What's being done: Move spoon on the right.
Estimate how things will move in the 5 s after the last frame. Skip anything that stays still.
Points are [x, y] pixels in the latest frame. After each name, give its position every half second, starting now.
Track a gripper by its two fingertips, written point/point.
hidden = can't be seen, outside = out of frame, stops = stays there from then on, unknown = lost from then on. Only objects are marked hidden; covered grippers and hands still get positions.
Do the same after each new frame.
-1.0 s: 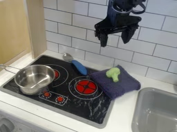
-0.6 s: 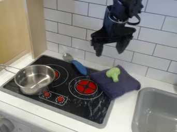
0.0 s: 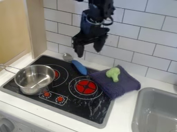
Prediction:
spoon with blue handle: [75, 64] [75, 64] [75, 64] [75, 64] [75, 64] [73, 64] [71, 53] [75, 53] [82, 61] [89, 75] [90, 88]
black robot gripper: [80, 57]/[98, 52] [76, 60]/[91, 55] [75, 68]/[91, 63] [71, 73]/[85, 68] [73, 72]/[84, 68] [73, 71]/[82, 67] [72, 61]/[81, 57] [77, 62]/[86, 58] [86, 73]/[95, 68] [94, 88]/[103, 81] [96, 103]/[105, 95]

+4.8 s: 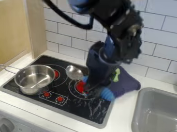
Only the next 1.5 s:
spoon with blue handle: [90, 83] [90, 95] [90, 102] [89, 104]
black robot gripper: [96, 97]/[105, 90] [95, 109]/[105, 101] [96, 115]/[104, 107] [95, 119]/[107, 107]

